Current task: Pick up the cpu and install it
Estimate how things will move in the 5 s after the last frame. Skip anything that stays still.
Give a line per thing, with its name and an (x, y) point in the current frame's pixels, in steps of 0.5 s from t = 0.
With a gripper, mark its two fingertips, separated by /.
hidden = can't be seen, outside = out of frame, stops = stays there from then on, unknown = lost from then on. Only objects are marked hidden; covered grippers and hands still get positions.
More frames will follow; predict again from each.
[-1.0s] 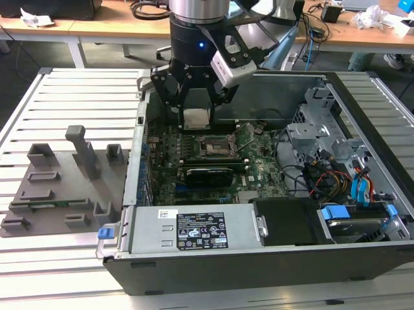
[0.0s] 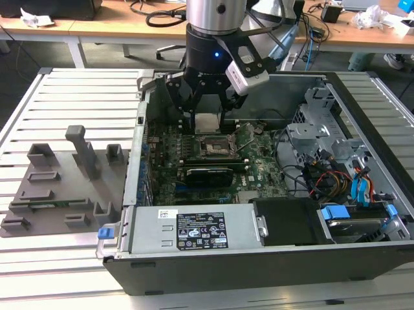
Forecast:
silver square CPU: (207, 123) (212, 125) (217, 127) (222, 128) (228, 130) (230, 131) (230, 129) (230, 128) (230, 127) (229, 126) (228, 124)
gripper: (219, 125)/(195, 126) (224, 127)/(200, 128) (228, 128)/(205, 129) (234, 130)/(211, 131) (239, 132)/(216, 133) (240, 134)/(218, 134) (240, 132)/(218, 133) (239, 130)/(218, 130) (239, 130)/(218, 130) (238, 129)/(218, 129) (237, 126)/(217, 127)

